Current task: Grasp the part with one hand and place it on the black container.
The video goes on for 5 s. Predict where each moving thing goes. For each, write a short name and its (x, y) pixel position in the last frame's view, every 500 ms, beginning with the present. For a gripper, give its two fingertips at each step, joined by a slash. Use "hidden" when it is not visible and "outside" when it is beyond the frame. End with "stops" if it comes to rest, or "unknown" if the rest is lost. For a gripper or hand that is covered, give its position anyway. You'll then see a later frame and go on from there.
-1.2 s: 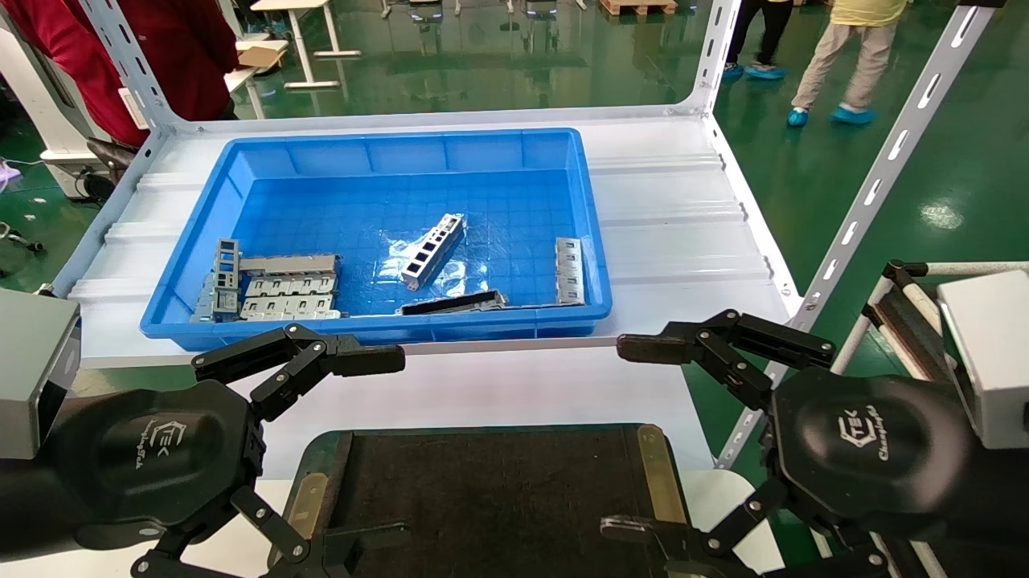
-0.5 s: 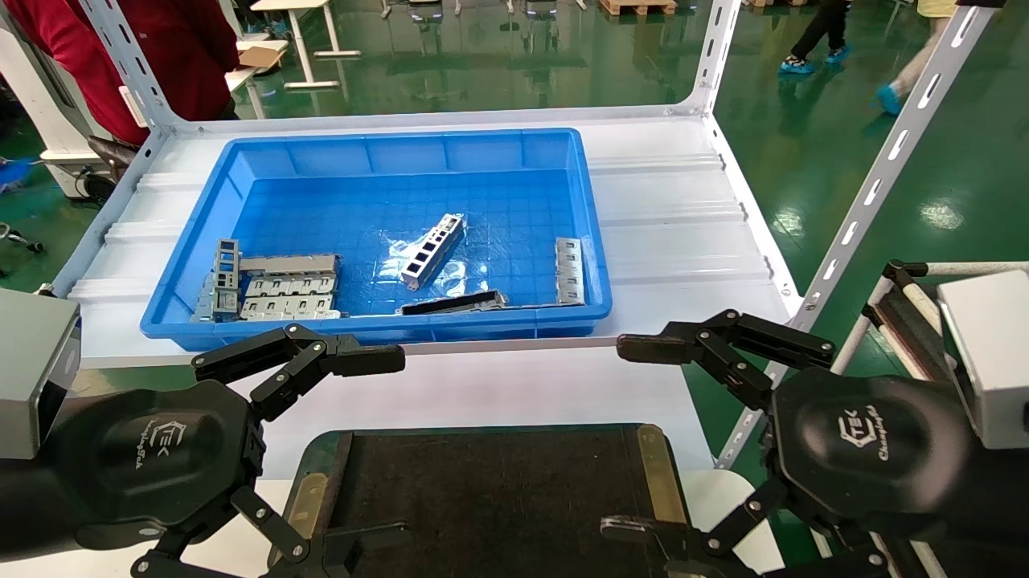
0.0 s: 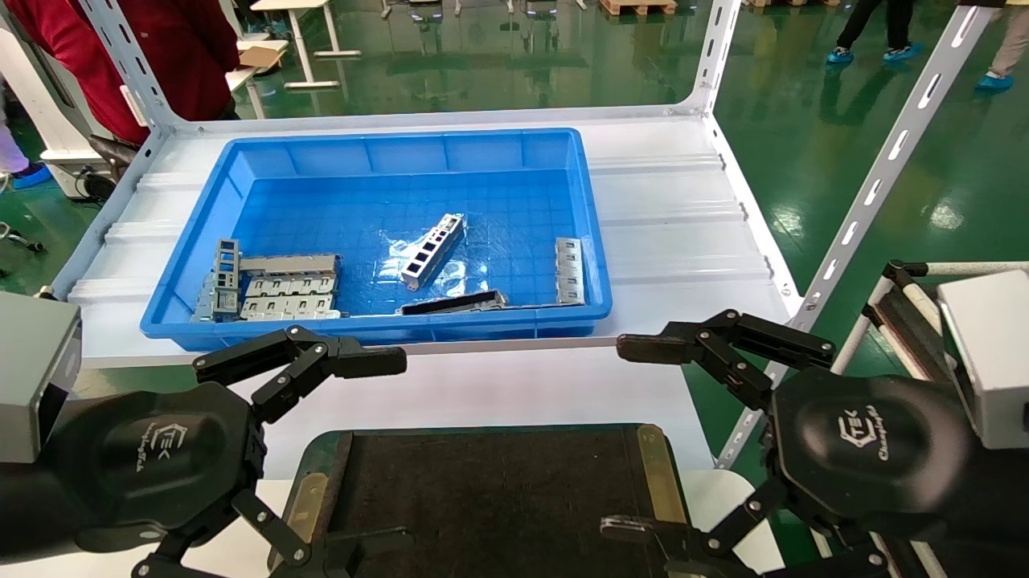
perforated silver metal bracket: (432, 250) (432, 250) (432, 250) (432, 250) (432, 250) (432, 250) (430, 250) (428, 250) (436, 188) (456, 177) (487, 376)
robot's left gripper: (386, 511)/(383, 371) (432, 409)/(410, 312) (449, 287)/(409, 235) (450, 229)/(403, 198) (453, 239)/(406, 214) (450, 245)/(407, 224) (442, 243)/(415, 230) (436, 239)/(425, 233) (442, 178)/(432, 173) (465, 162)/(456, 156) (498, 351)/(492, 339)
robot's right gripper: (617, 529)/(617, 345) (617, 529)/(617, 345) (617, 529)/(617, 345) (617, 529)/(617, 345) (617, 528)/(617, 345) (610, 517)/(611, 352) (591, 481)/(594, 375) (582, 441)/(583, 407) (581, 428)/(582, 419) stops

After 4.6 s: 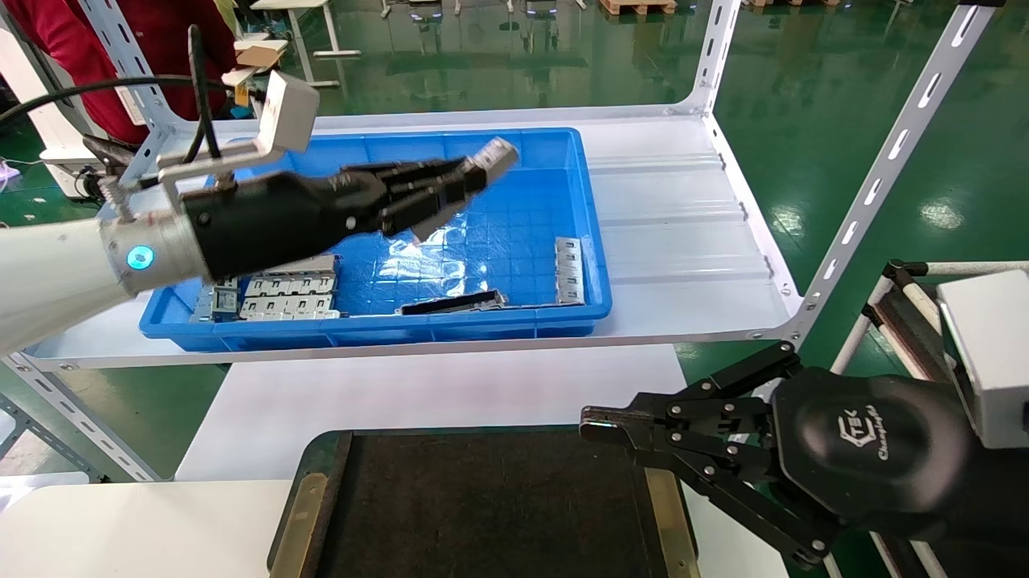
perforated silver metal bracket: (463, 189) (494, 422) (492, 520) (488, 491) (484, 468) (484, 474) (484, 480) stops
robot's left gripper: (475, 184)/(466, 176) (500, 394)/(494, 383) (500, 488)/(491, 481) (486, 453)/(477, 453) (485, 458)/(476, 459) (482, 467)/(473, 468) (481, 469)/(471, 471) (486, 462)/(466, 466) (494, 449)/(457, 455) (488, 454)/(438, 449) (457, 486)/(410, 459)
robot's right gripper: (581, 428)/(582, 419) (581, 428)/(582, 419) (581, 428)/(582, 419) (581, 428)/(582, 419) (581, 428)/(582, 419) (581, 428)/(582, 419) (581, 430)/(582, 418) (583, 452)/(585, 398) (597, 494)/(599, 366) (614, 523)/(614, 348) (617, 529)/(617, 345)

